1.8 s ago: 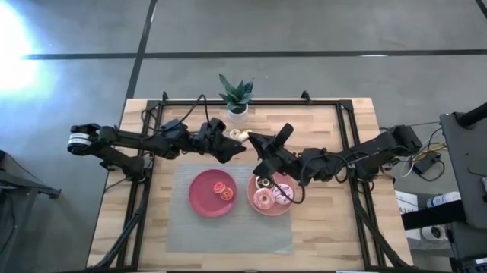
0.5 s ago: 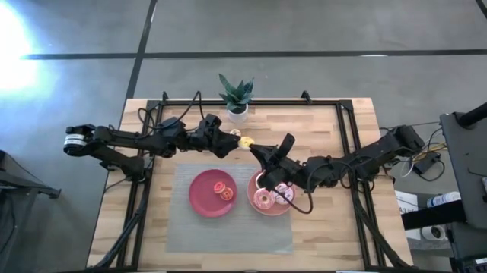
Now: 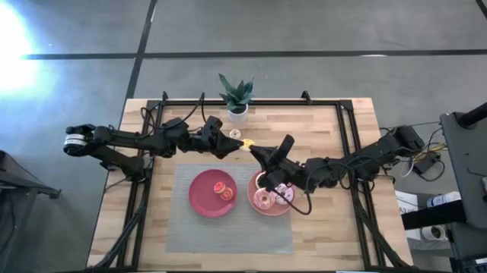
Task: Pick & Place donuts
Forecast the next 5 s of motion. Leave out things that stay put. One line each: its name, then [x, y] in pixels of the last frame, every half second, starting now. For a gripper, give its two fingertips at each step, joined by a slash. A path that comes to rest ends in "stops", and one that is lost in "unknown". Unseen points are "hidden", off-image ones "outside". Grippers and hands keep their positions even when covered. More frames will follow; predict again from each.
small yellow donut: [247, 145] [248, 145] [236, 159] [225, 170] [217, 177] [208, 184] stops
robot's left gripper: [242, 141]/[241, 140] [242, 141]/[242, 141] [242, 150]/[242, 150] [216, 172]/[216, 172] [207, 176]/[207, 176] [206, 185]/[207, 185] [198, 178]/[202, 179] [205, 152]/[209, 155] [206, 144]/[210, 147] [202, 137]/[206, 139] [203, 146]/[206, 148]
robot's right gripper: [250, 148]/[250, 148] [252, 150]/[253, 147] [260, 163]/[265, 153] [283, 161]/[289, 151] [277, 163]/[283, 153] [276, 157]/[282, 147] stops

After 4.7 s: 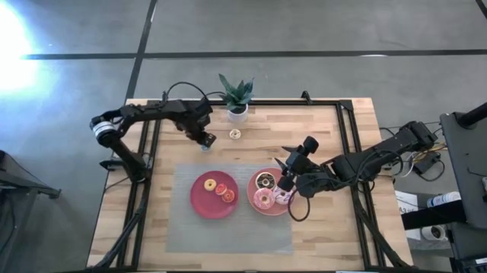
small blue donut: [205, 146] [207, 146] [208, 147] [207, 159] [202, 188] [202, 195] stops
robot's left gripper: [203, 141]/[206, 143] [207, 144]/[210, 146] [210, 143]/[211, 143] [201, 165]/[201, 165] [198, 193]/[198, 193] [196, 192]/[200, 195] [201, 174]/[205, 177] [193, 163]/[196, 166] [190, 160]/[193, 164] [188, 157]/[190, 162] [201, 152]/[204, 155]
robot's right gripper: [276, 157]/[282, 148] [276, 157]/[282, 148] [276, 157]/[282, 148] [276, 157]/[282, 148] [271, 161]/[276, 151] [262, 155]/[267, 147] [248, 147]/[255, 144] [239, 134]/[247, 132] [236, 134]/[243, 131] [237, 135]/[242, 132] [249, 132]/[252, 128]

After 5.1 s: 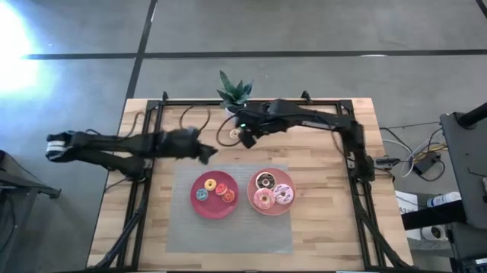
small white striped donut: [235, 134] [235, 134] [235, 134] [234, 134] [227, 134] [220, 133] [214, 133] [214, 133] [214, 133] [208, 140] [211, 186]
robot's left gripper: [213, 149]/[215, 151] [233, 134]/[234, 134] [242, 129]/[242, 129] [243, 132]/[243, 132] [229, 135]/[229, 135] [221, 132]/[221, 132] [213, 130]/[215, 130] [208, 126]/[214, 127] [209, 130]/[213, 131] [207, 138]/[207, 138] [207, 188]/[207, 188]
robot's right gripper: [256, 128]/[260, 125] [290, 118]/[293, 116] [301, 118]/[304, 116] stops

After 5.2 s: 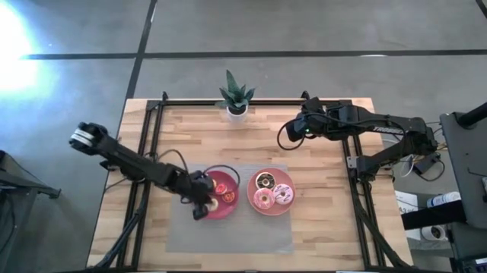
robot's left gripper: [212, 202]/[212, 202] [214, 203]/[215, 205] [216, 185]/[217, 190] [212, 164]/[213, 168] [214, 163]/[212, 167] [200, 160]/[198, 163] [199, 161]/[197, 164] [188, 165]/[184, 168] [183, 177]/[180, 183] [188, 174]/[186, 179] [188, 174]/[186, 179]
robot's right gripper: [301, 117]/[304, 116] [301, 118]/[303, 117] [296, 132]/[298, 130] [315, 146]/[316, 145] [307, 160]/[307, 158] [315, 158]/[314, 157] [308, 162]/[308, 161] stops

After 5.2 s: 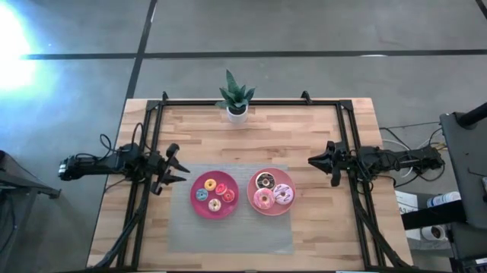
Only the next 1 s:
robot's right gripper: [308, 162]/[308, 160] [316, 179]/[315, 177] [314, 181]/[313, 178]

